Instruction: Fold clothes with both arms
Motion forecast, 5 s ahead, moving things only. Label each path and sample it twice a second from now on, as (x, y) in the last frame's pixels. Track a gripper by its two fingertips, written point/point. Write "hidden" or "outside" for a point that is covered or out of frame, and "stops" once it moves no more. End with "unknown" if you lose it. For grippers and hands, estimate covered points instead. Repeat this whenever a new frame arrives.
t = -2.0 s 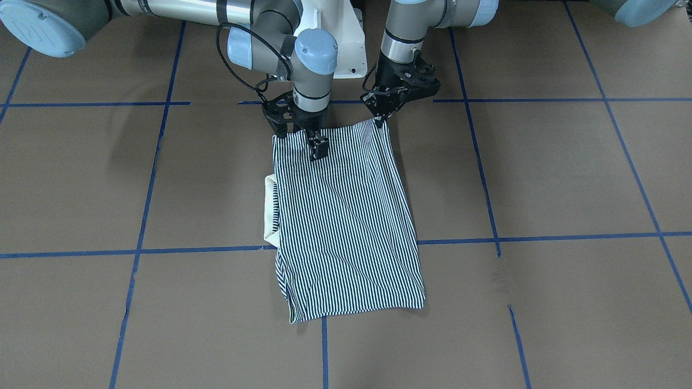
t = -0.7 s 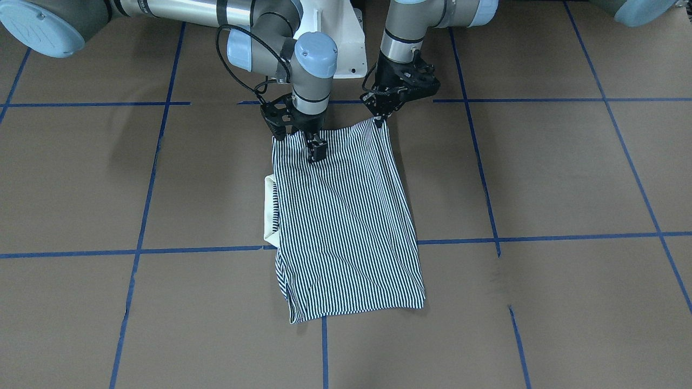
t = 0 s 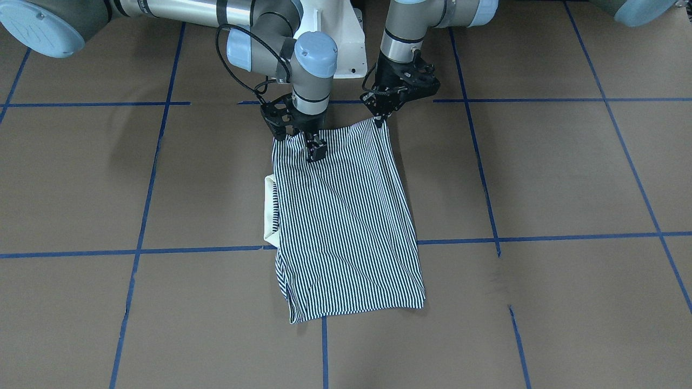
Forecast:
striped shirt: (344, 224) (344, 224) (344, 224) (343, 222) (343, 220) (339, 209) (336, 194) (334, 175) (336, 175) (339, 183) (343, 202)
robot's left gripper: (379, 127)/(378, 127) (379, 127)/(378, 127) (379, 127)/(378, 127) (379, 127)/(378, 127) (378, 126)/(377, 126) (369, 113)/(368, 113) (356, 84)/(355, 85) (354, 75)/(353, 75) (366, 99)/(365, 99) (370, 129)/(369, 129) (397, 175)/(391, 176)
robot's right gripper: (311, 160)/(297, 137) (311, 159)/(299, 140) (312, 157)/(302, 141) (309, 150)/(307, 148) (310, 143)/(309, 141) (296, 134)/(295, 132) (301, 109)/(299, 106) (309, 99)/(307, 97) (301, 122)/(298, 120) (314, 147)/(311, 146) (321, 202)/(318, 201)

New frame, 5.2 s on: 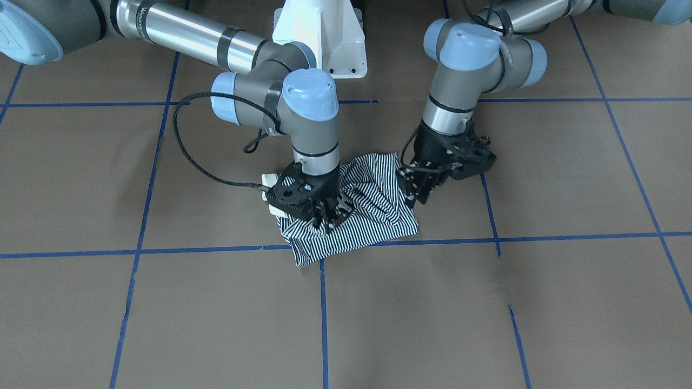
striped shirt: (345, 209) (345, 209) (345, 209) (345, 209) (345, 209) (345, 209) (345, 210) (346, 213) (346, 216) (351, 218) (356, 219)
robot's left gripper: (419, 203)/(410, 207) (466, 223)/(431, 233) (431, 224)/(399, 237) (414, 229)/(386, 239) (404, 225)/(383, 232) (400, 222)/(382, 228) (393, 225)/(392, 225) (404, 229)/(403, 229) (428, 227)/(428, 227) (431, 227)/(431, 228) (444, 235)/(441, 236)
robot's right gripper: (327, 232)/(321, 229) (324, 279)/(290, 261) (294, 291)/(250, 276) (269, 300)/(223, 284) (261, 299)/(215, 283) (260, 299)/(214, 284) (260, 300)/(214, 284) (260, 300)/(214, 284) (259, 300)/(213, 284) (256, 299)/(210, 284) (251, 298)/(206, 283)

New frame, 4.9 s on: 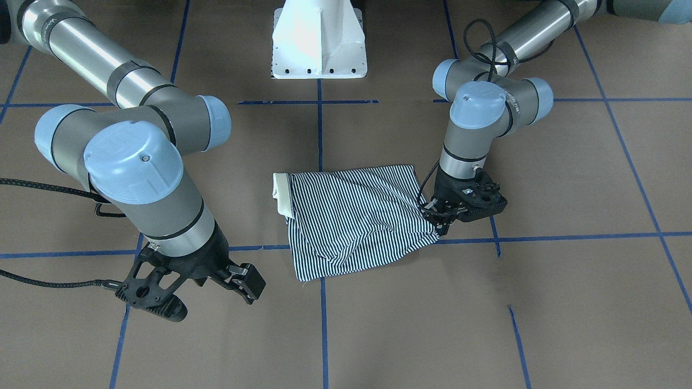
robot's left gripper: (441, 233)/(439, 234) (465, 239)/(440, 244) (486, 239)/(446, 243) (510, 228)/(468, 229) (518, 223)/(476, 224) (520, 220)/(478, 220) (520, 219)/(478, 220) (520, 218)/(478, 219) (520, 217)/(478, 218) (519, 218)/(477, 218) (526, 219)/(484, 220)
robot's right gripper: (252, 299)/(207, 283) (263, 288)/(217, 277) (301, 268)/(255, 263) (338, 256)/(303, 236) (360, 255)/(330, 230) (358, 256)/(331, 234) (356, 259)/(335, 243) (342, 255)/(341, 254) (336, 265)/(336, 265) (334, 278)/(329, 275) (316, 300)/(280, 278)

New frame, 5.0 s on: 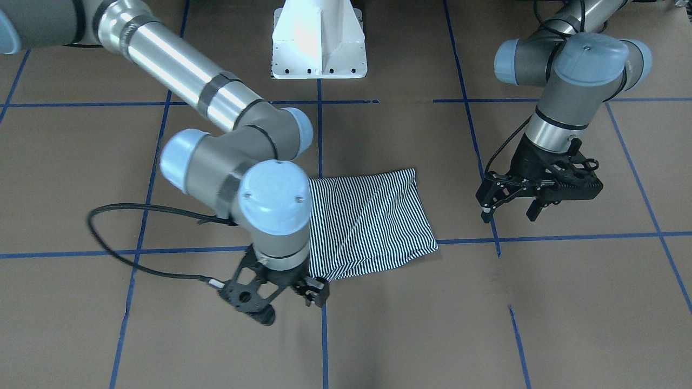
robot's left gripper: (528, 220)/(485, 221) (611, 223)/(562, 220) outside outside outside outside outside outside outside stops
robot's right gripper: (308, 300)/(270, 278) (97, 280)/(40, 269) outside outside outside outside outside stops

